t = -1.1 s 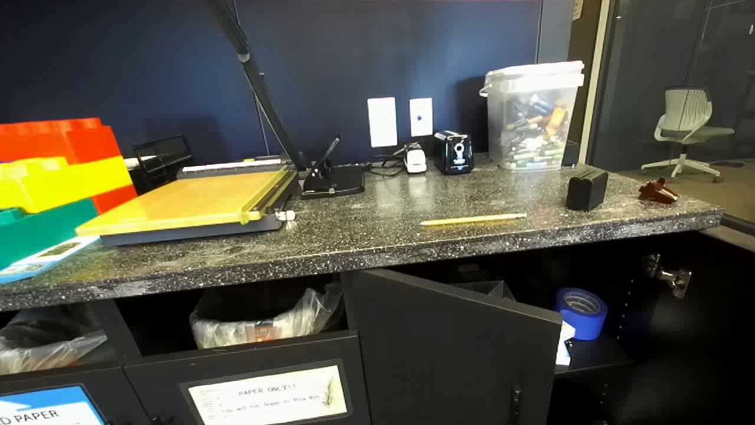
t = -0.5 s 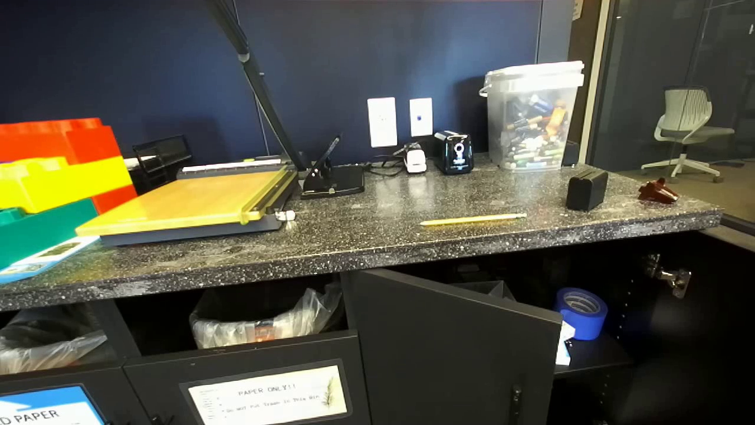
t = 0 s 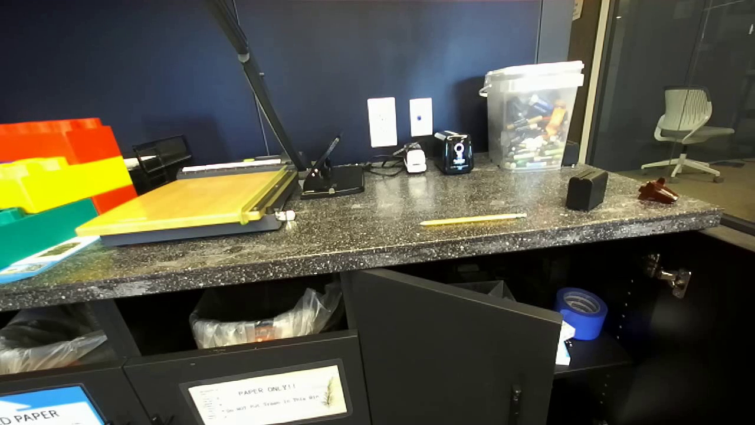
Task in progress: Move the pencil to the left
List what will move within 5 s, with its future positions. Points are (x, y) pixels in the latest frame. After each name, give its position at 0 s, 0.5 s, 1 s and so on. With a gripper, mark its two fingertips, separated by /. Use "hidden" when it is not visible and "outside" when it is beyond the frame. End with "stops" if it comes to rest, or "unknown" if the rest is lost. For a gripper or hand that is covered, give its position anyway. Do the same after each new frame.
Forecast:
yellow pencil: (474, 220) (474, 220) (474, 220) (474, 220) (474, 220) (474, 220) (474, 219) (472, 216) (449, 198) (415, 188) (389, 205)
gripper: outside outside/(712, 68) (618, 148)/(530, 130) (504, 189)/(452, 170) (496, 212)/(455, 194) (502, 227)/(464, 211) (491, 221)/(473, 214) (485, 217)/(482, 215) (467, 192)/(464, 190) (410, 195)/(407, 193) (359, 225)/(356, 222)

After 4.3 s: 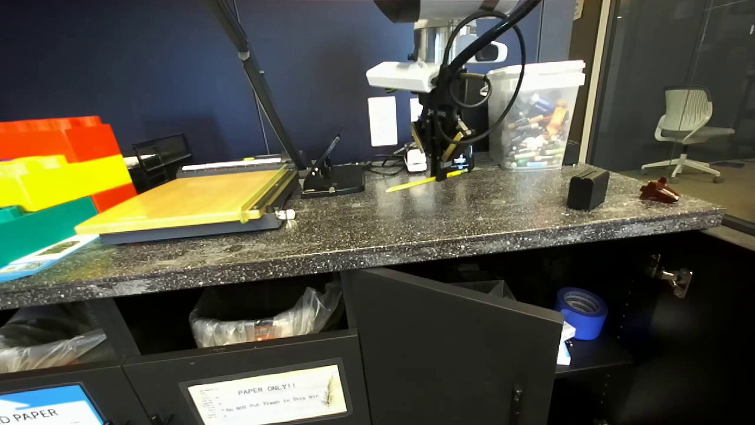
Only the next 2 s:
yellow pencil: (427, 181) (401, 197) (375, 214) (353, 226) (348, 223)
gripper: (439, 179)/(436, 177) (377, 218)/(374, 216) (357, 223)/(354, 221) (375, 219)/(365, 210) (400, 210)/(369, 194)

